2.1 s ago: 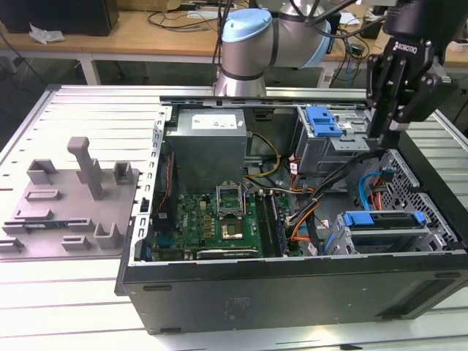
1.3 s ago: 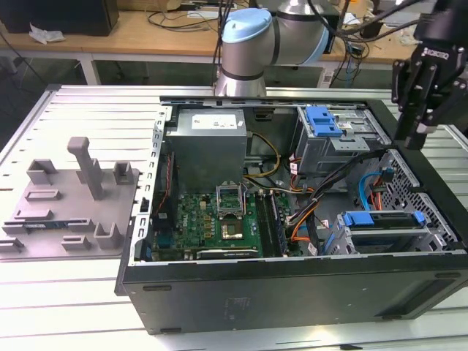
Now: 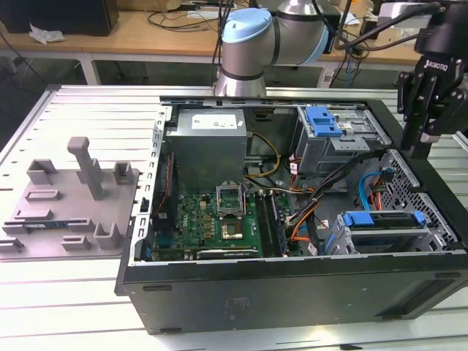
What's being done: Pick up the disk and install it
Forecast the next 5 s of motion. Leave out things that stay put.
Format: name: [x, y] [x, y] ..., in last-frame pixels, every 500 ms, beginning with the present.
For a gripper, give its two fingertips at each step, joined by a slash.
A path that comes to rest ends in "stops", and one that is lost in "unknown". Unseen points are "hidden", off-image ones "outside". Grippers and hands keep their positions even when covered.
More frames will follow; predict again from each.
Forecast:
gripper: [407, 148]/[418, 156] [401, 149]/[410, 157] [399, 147]/[409, 153] [396, 146]/[405, 152] [391, 150]/[399, 156] [388, 153]/[396, 159] [386, 157]/[394, 162] [386, 160]/[394, 166] [387, 163]/[395, 168] [386, 164]/[394, 169] [386, 166]/[394, 171]

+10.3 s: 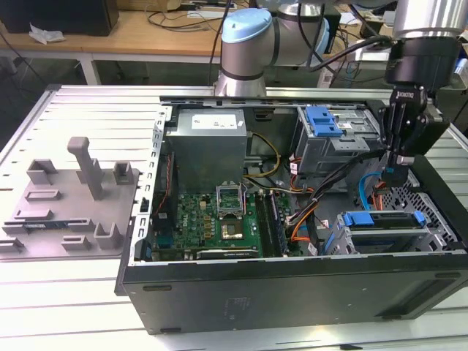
gripper: [395, 177]/[397, 179] [395, 179]/[398, 181] [398, 181]/[400, 183] [401, 187]/[403, 189] [400, 189]/[402, 191] [398, 188]/[401, 190] [397, 187]/[400, 189] [399, 190]/[401, 193] [398, 189]/[400, 192] [397, 186]/[399, 189] [397, 184]/[398, 187]

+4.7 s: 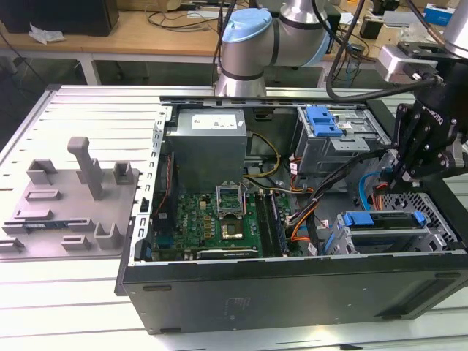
gripper: [396, 184]/[398, 187] [397, 185]/[399, 188] [397, 185]/[399, 189] [398, 186]/[400, 190] [400, 187]/[402, 190] [400, 186]/[402, 190] [400, 186]/[403, 190] [400, 186]/[403, 190] [400, 186]/[403, 190] [400, 187]/[403, 190] [403, 191]/[406, 194]

